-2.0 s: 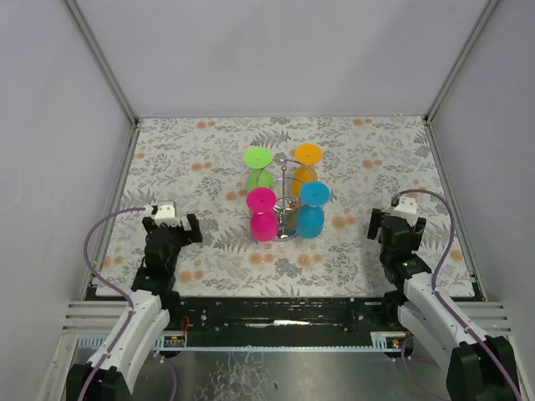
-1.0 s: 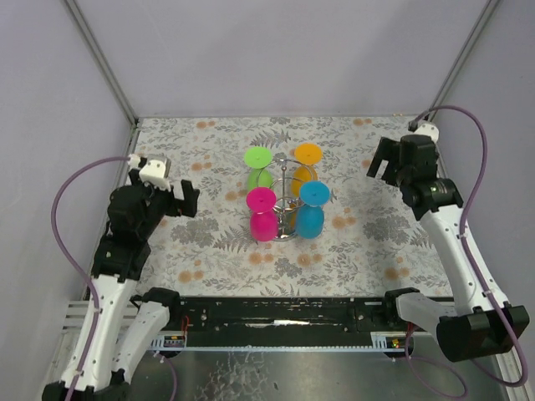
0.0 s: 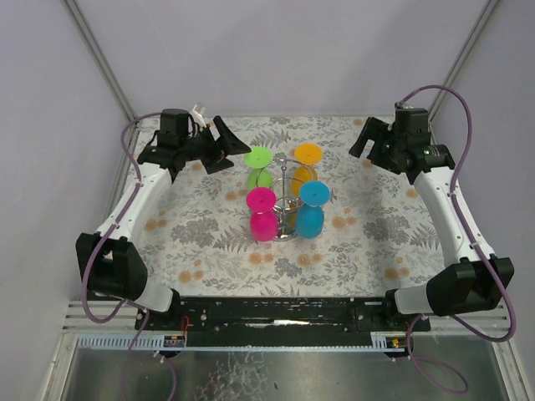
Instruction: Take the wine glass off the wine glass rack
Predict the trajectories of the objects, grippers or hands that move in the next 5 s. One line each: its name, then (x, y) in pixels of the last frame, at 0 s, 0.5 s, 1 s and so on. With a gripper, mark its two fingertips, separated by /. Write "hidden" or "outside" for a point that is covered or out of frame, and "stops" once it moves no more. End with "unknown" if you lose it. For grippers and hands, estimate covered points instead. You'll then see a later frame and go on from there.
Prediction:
green wine glass: (259, 170) (259, 170) (259, 170) (258, 170) (256, 170) (253, 167) (242, 155) (242, 142) (251, 129) (274, 113) (308, 114)
robot's left gripper: (237, 164)/(252, 150) (248, 162)/(253, 152) (249, 164)/(252, 158) (251, 161)/(251, 160) (247, 156)/(247, 156) (245, 153)/(245, 153) (232, 142)/(232, 141) (231, 140)/(232, 140) (250, 142)/(251, 142) (279, 149)/(280, 150) (305, 156)/(305, 157)
robot's right gripper: (351, 151)/(378, 162) (347, 147)/(371, 159) (347, 147)/(371, 159) (346, 150)/(371, 163) (348, 152)/(372, 164) (348, 153)/(373, 165) (348, 153)/(373, 164) (347, 153)/(373, 164) (346, 151)/(371, 162) (339, 101)/(361, 112) (339, 99)/(357, 110)

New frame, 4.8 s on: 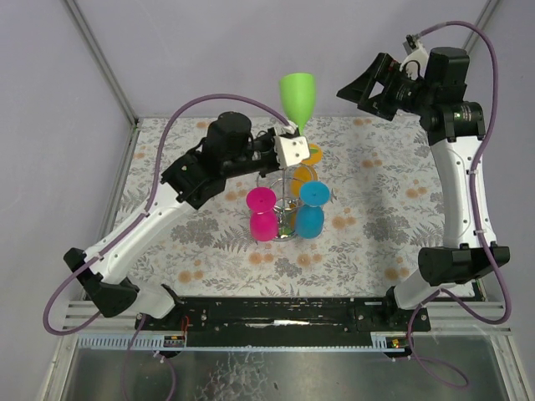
green wine glass: (299, 109) (322, 121) (341, 133) (349, 138) (374, 135) (392, 142) (397, 157) (403, 159) (406, 164) stops
robot's left gripper: (296, 151)/(297, 152) (313, 164)/(312, 165) (322, 175)/(322, 175) (323, 177)/(323, 178) (329, 156)/(326, 174) (304, 97)/(318, 116) (292, 115)/(308, 130) (287, 121)/(303, 134) (286, 121)/(304, 136) (272, 110)/(292, 121) (264, 113)/(282, 110)
robot's right gripper: (339, 94)/(358, 105) (341, 105)/(356, 114) (339, 120)/(356, 128) (341, 124)/(356, 130) (361, 114)/(383, 119) (388, 133)/(415, 137) (386, 151)/(411, 155) (400, 154)/(422, 161) (397, 150)/(425, 159) (413, 130)/(444, 141) (415, 69)/(448, 75)

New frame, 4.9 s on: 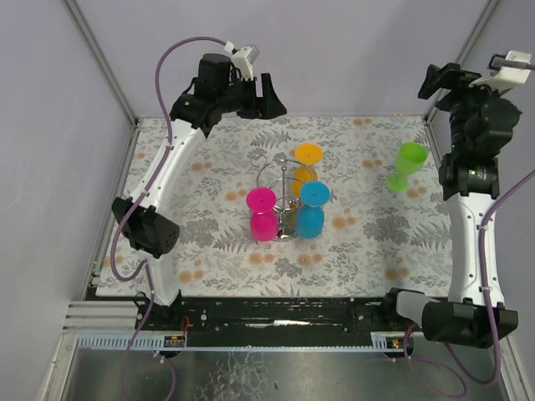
orange wine glass: (306, 170) (306, 170) (306, 170) (306, 170) (306, 170) (306, 170) (304, 170) (307, 165) (310, 163) (309, 147) (290, 102)
robot's left gripper: (264, 108)/(284, 109) (268, 117)/(277, 105) (284, 136)/(291, 124) (295, 146)/(301, 135) (299, 147)/(302, 140) (302, 146)/(303, 145) (303, 146)/(303, 145) (301, 137)/(301, 137) (306, 140)/(306, 139) (309, 131)/(309, 131) (276, 83)/(276, 83)
robot's right gripper: (431, 66)/(470, 73) (379, 118)/(401, 128) (382, 124)/(405, 133) (383, 129)/(407, 137) (383, 130)/(406, 138) (382, 130)/(406, 138) (382, 131)/(406, 139) (382, 131)/(407, 140) (382, 133)/(407, 141) (381, 135)/(406, 143) (379, 139)/(403, 147)

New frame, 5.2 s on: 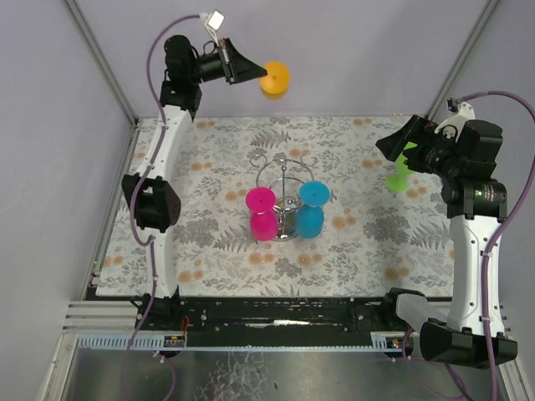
orange wine glass: (275, 79) (301, 66) (337, 113) (355, 136) (364, 151) (367, 161) (385, 152) (398, 146) (384, 147) (372, 157) (370, 159)
robot's left gripper: (264, 69)/(265, 69) (301, 97)/(301, 98) (331, 173)/(330, 174) (336, 185)/(335, 186) (341, 197)/(341, 198) (345, 209)/(344, 210) (354, 184)/(342, 208) (332, 110)/(343, 148) (281, 91)/(303, 105) (280, 107)/(299, 115) (280, 113)/(298, 119)
robot's right gripper: (379, 142)/(404, 151) (390, 140)/(417, 153) (388, 136)/(415, 151) (376, 148)/(400, 158) (368, 142)/(385, 148) (363, 148)/(376, 155) (374, 142)/(389, 148) (397, 128)/(420, 134) (374, 132)/(398, 133) (363, 148)/(385, 147) (361, 151)/(382, 151)

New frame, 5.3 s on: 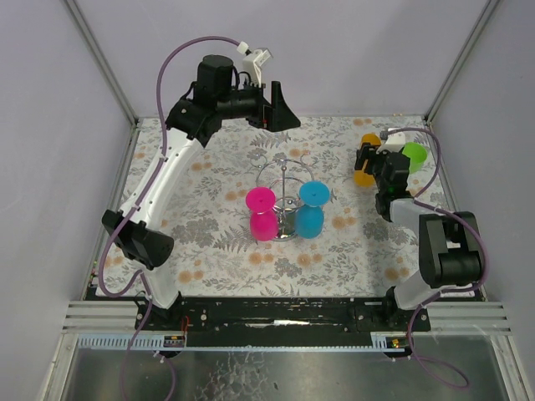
pink wine glass: (262, 215) (262, 215) (262, 215) (262, 215) (262, 215) (262, 215) (262, 215) (262, 215) (259, 217) (257, 220) (246, 216)
robot's left gripper: (281, 116)/(299, 121) (279, 115)/(296, 120) (280, 120)/(296, 124) (274, 125)/(291, 128) (233, 164)/(244, 151) (239, 195)/(246, 181) (253, 202)/(256, 194) (254, 198)/(255, 195) (254, 197)/(254, 196) (251, 201)/(251, 201) (244, 204)/(244, 204)
robot's right gripper: (359, 151)/(380, 151) (360, 152)/(384, 153) (359, 154)/(386, 156) (368, 142)/(397, 143) (393, 126)/(428, 129) (390, 147)/(425, 151) (389, 149)/(423, 153) stops

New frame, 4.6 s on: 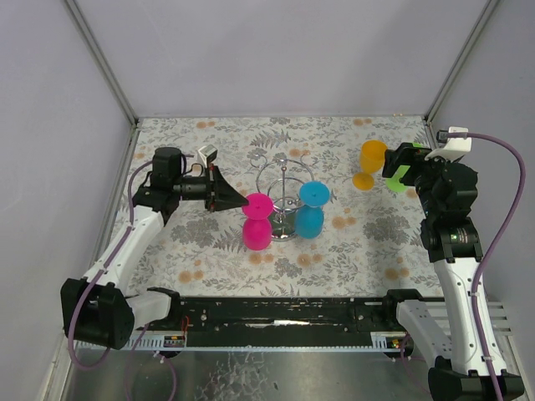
pink wine glass: (257, 222) (243, 215) (251, 165) (289, 116) (345, 136) (361, 157) (371, 167) (375, 172) (387, 170) (416, 170) (419, 185)
robot's left gripper: (251, 203)/(251, 203) (241, 204)/(241, 203) (222, 140)/(223, 140) (293, 126)/(293, 127) (339, 182)/(339, 184) (348, 200)/(348, 201) (355, 211)/(355, 211) (355, 217)/(354, 218) (357, 207)/(351, 221) (369, 162)/(368, 204) (314, 93)/(341, 121)
robot's right gripper: (388, 150)/(422, 153) (387, 151)/(421, 154) (388, 139)/(422, 143) (388, 109)/(421, 118) (399, 105)/(428, 119) (370, 137)/(391, 150) (362, 154)/(381, 164) (360, 161)/(378, 171) (364, 162)/(382, 171) (416, 156)/(448, 165) (408, 177)/(437, 184)

